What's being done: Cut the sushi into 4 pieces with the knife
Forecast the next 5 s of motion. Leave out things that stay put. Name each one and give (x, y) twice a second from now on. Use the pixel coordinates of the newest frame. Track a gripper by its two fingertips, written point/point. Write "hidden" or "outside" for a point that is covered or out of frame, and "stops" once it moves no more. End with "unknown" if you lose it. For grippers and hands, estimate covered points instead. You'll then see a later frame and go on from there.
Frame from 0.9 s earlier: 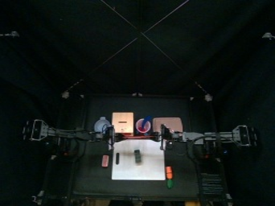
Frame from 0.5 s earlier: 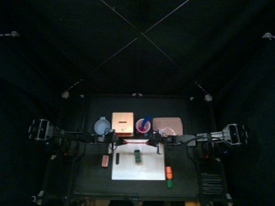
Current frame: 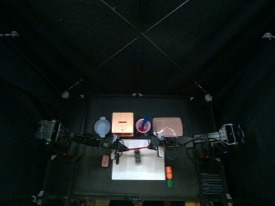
red knife: (137, 148) (138, 150) (139, 152) (139, 153) (139, 150) (139, 148) (139, 152) (139, 154) (140, 156) (140, 157) (140, 154)
dark green sushi piece: (137, 152) (137, 152) (137, 152) (137, 152) (137, 148) (137, 146) stops
left gripper: (129, 149)/(129, 150) (130, 151)/(130, 152) (131, 153)/(131, 154) (131, 153)/(131, 155) (131, 150)/(131, 151) (131, 148)/(131, 149) (131, 153)/(131, 154) (131, 155)/(131, 156) (132, 156)/(132, 158) (132, 158)/(132, 159) (132, 155)/(132, 156)
right gripper: (147, 147)/(147, 148) (147, 148)/(147, 149) (148, 149)/(148, 151) (147, 151)/(147, 152) (147, 148)/(147, 150) (148, 147)/(148, 149) (148, 151)/(148, 152) (149, 153)/(149, 154) (149, 154)/(149, 155) (149, 155)/(149, 156) (149, 153)/(149, 154)

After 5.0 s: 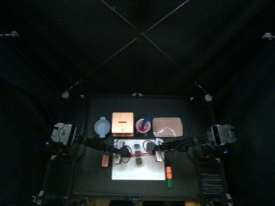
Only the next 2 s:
red knife: (140, 154) (140, 155) (140, 158) (140, 160) (141, 161)
left gripper: (132, 155)/(132, 156) (131, 154)/(131, 156) (132, 158)/(132, 160) (132, 160)/(132, 162) (133, 162)/(133, 163)
right gripper: (149, 153)/(149, 154) (149, 154)/(149, 155) (149, 156)/(149, 157) (150, 157)/(150, 158) (150, 159)/(150, 160)

